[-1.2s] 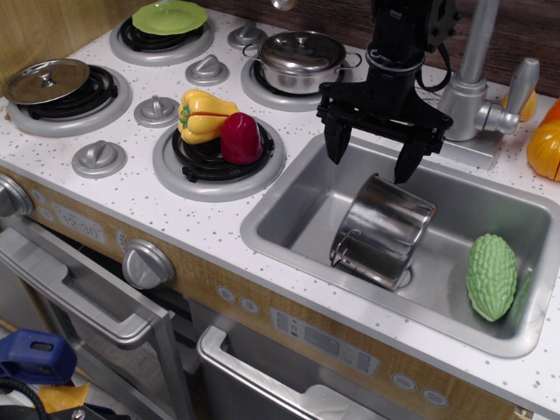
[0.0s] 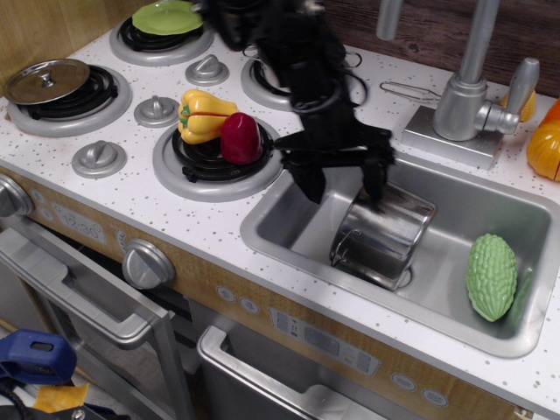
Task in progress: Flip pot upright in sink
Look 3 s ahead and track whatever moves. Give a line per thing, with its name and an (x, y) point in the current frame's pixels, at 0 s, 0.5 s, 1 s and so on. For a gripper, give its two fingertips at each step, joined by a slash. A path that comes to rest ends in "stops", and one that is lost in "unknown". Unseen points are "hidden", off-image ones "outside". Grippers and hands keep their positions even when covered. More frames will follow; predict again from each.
open steel pot: (383, 231) (383, 231) (387, 237) (385, 239) (360, 228) (343, 222) (348, 230)
black robot gripper: (316, 202)/(375, 199) (329, 213)/(384, 201) (359, 221)/(414, 207) (381, 231)/(430, 219) (384, 234)/(414, 230) (379, 228)/(408, 231) (382, 226)/(434, 233)

